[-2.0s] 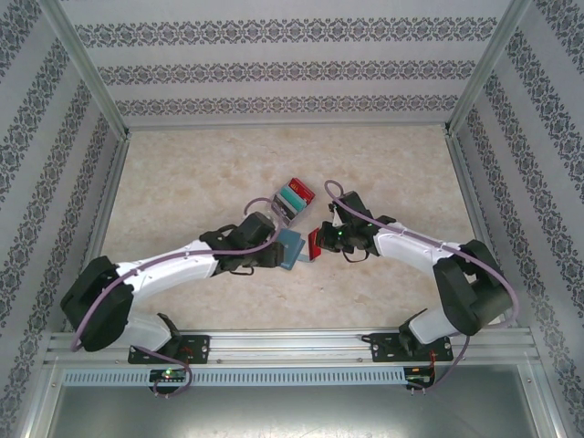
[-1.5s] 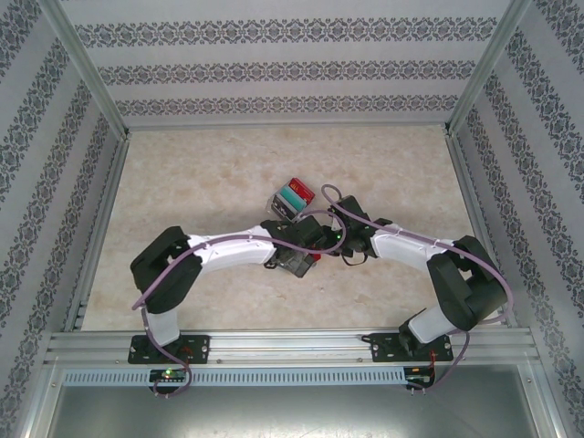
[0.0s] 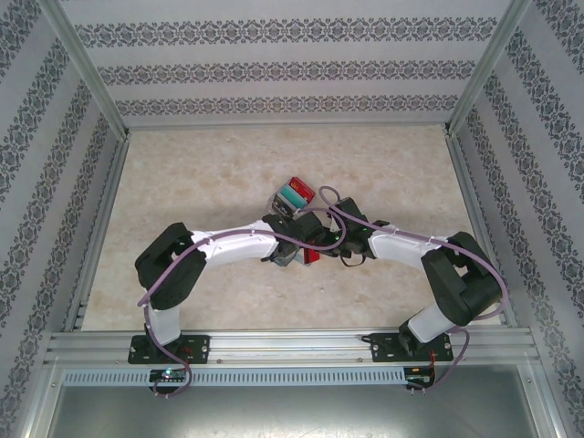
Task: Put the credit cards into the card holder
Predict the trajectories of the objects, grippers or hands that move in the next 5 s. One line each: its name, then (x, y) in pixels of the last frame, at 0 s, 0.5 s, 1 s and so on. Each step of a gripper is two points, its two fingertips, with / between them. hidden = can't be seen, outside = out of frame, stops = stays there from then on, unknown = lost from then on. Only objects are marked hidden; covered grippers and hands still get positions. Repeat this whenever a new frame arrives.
blue card holder wallet: (285, 249) (280, 236) (290, 247) (297, 250) (291, 252) stops
red credit card: (311, 249) (318, 245) (311, 226) (297, 239) (294, 250) (293, 248) (289, 248) (285, 248) (283, 249) stops
robot's left gripper: (275, 243)/(276, 244) (265, 230)/(266, 231) (275, 249)/(276, 249) (282, 253)/(282, 253) (265, 261)/(270, 259) (259, 263)/(268, 261) (259, 263)/(267, 262) (259, 263)/(267, 262) (248, 255)/(264, 253) (254, 255)/(260, 254) (255, 255)/(261, 254)
robot's right gripper: (317, 248)/(317, 248) (321, 244)/(321, 244) (314, 224)/(314, 224) (300, 239)/(300, 239) (299, 249)/(299, 249) (297, 248)/(297, 248) (294, 248)/(294, 248) (288, 248)/(288, 248) (287, 249)/(287, 249) (283, 248)/(284, 248) (286, 248)/(291, 250)

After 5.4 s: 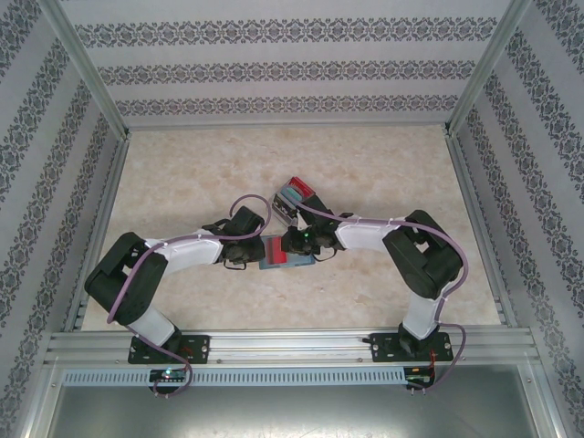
teal credit card: (292, 198) (292, 198) (292, 198) (292, 198) (292, 198) (293, 198) (294, 197) (293, 198) (295, 197) (300, 198) (305, 203)
clear plastic card stand: (291, 203) (291, 203) (291, 203) (291, 203) (292, 203) (293, 203) (293, 203) (293, 203) (295, 202) (299, 203) (303, 207)
robot's left gripper: (255, 254)/(261, 254) (255, 254)/(262, 253) (255, 249)/(264, 248) (273, 238)/(281, 237) (279, 242)/(285, 241) (275, 248)/(281, 247) (274, 244)/(283, 244) (266, 212)/(277, 206) (273, 213)/(281, 207) (281, 208)/(288, 205) (283, 210)/(290, 207)
robot's right gripper: (283, 249)/(287, 250) (278, 249)/(283, 250) (287, 247)/(291, 248) (295, 251)/(298, 251) (296, 251)/(300, 251) (309, 248)/(313, 249) (307, 224)/(314, 224) (299, 197)/(305, 196) (299, 201)/(305, 200) (301, 204)/(307, 203) (299, 199)/(305, 197)

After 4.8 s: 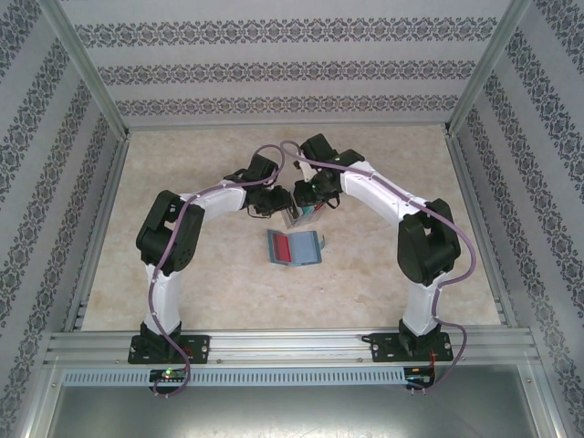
teal credit card: (305, 203) (306, 204) (307, 204) (307, 204) (307, 204) (308, 204) (308, 204) (308, 203) (308, 203) (308, 201) (314, 195)
robot's right gripper: (301, 202)/(307, 201) (299, 202)/(306, 201) (303, 199)/(310, 197) (305, 204)/(312, 202) (306, 203)/(315, 200) (305, 204)/(315, 199) (307, 200)/(316, 196) (308, 199)/(316, 195) (309, 198)/(312, 197) (308, 198)/(308, 198) (314, 193)/(314, 193)

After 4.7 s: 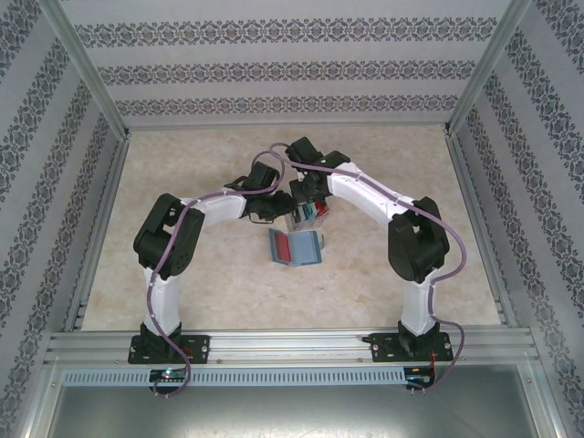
teal credit card: (308, 200) (318, 192) (312, 191) (309, 183) (305, 186) (294, 203) (290, 230) (281, 248) (283, 248) (284, 251) (287, 247)
robot's left gripper: (285, 212)/(292, 210) (282, 204)/(299, 198) (291, 198)/(305, 188) (300, 186)/(305, 181) (299, 185)/(300, 185) (285, 200)/(285, 200) (284, 232)/(285, 232) (278, 247)/(278, 247) stops
robot's right gripper: (307, 196)/(307, 196) (324, 190)/(324, 190) (319, 190)/(319, 190) (317, 182)/(317, 182) (316, 184)/(316, 185) (319, 197)/(322, 202) (311, 235)/(311, 235) (308, 247)/(308, 247) (314, 245)/(315, 245) stops

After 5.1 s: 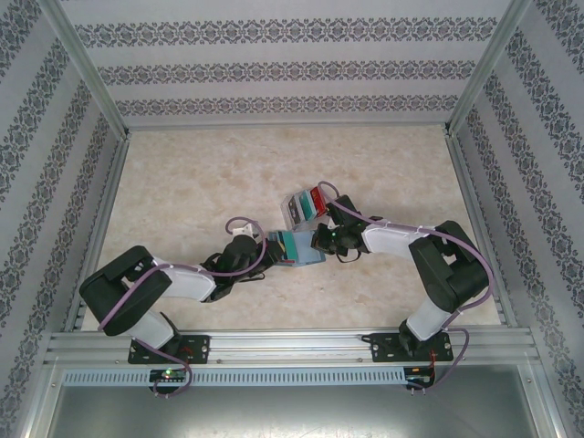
teal credit card: (287, 245) (290, 246) (294, 248) (299, 248) (303, 248) (308, 247) stops
robot's left gripper: (282, 248)/(282, 248) (286, 249)/(286, 249) (289, 250)/(289, 250) (294, 251)/(295, 250) (301, 249)/(306, 245) (299, 251)/(305, 247) (301, 251)/(313, 245) (295, 253)/(308, 248) (299, 253)/(308, 249) (291, 242)/(306, 237) (263, 214)/(275, 206)
robot's right gripper: (315, 246)/(315, 246) (315, 246)/(316, 246) (319, 245)/(321, 246) (319, 245)/(321, 246) (320, 245)/(323, 246) (328, 248)/(329, 249) (327, 248)/(328, 248) (326, 248)/(328, 248) (327, 248)/(328, 248) (325, 235)/(330, 237) (304, 205)/(310, 205)

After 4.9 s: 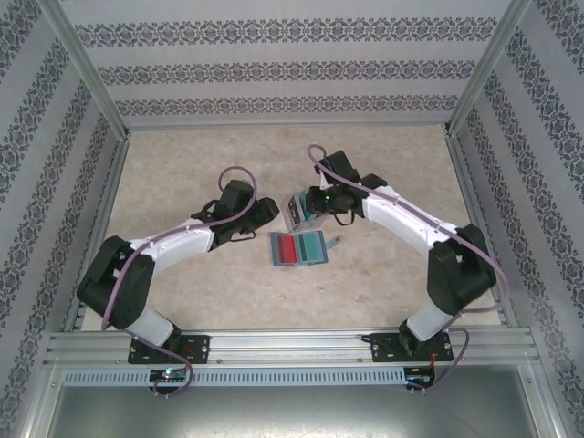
black credit card: (295, 211) (295, 212) (296, 212) (296, 212) (296, 212) (298, 212) (299, 211) (306, 206) (320, 200) (316, 193) (308, 187)
robot's left gripper: (262, 218)/(275, 210) (272, 217)/(282, 209) (273, 213)/(285, 201) (279, 210)/(288, 201) (279, 209)/(288, 201) (279, 209)/(287, 201) (279, 209)/(287, 201) (277, 210)/(287, 200) (280, 194)/(291, 183) (293, 198)/(304, 184) (303, 184)/(311, 171)
robot's right gripper: (310, 206)/(315, 206) (297, 209)/(304, 208) (298, 208)/(306, 207) (296, 210)/(304, 208) (296, 213)/(305, 210) (299, 209)/(306, 206) (300, 206)/(302, 205) (305, 203)/(305, 203) (326, 203)/(326, 203) (320, 193)/(320, 193) (320, 187)/(320, 187)

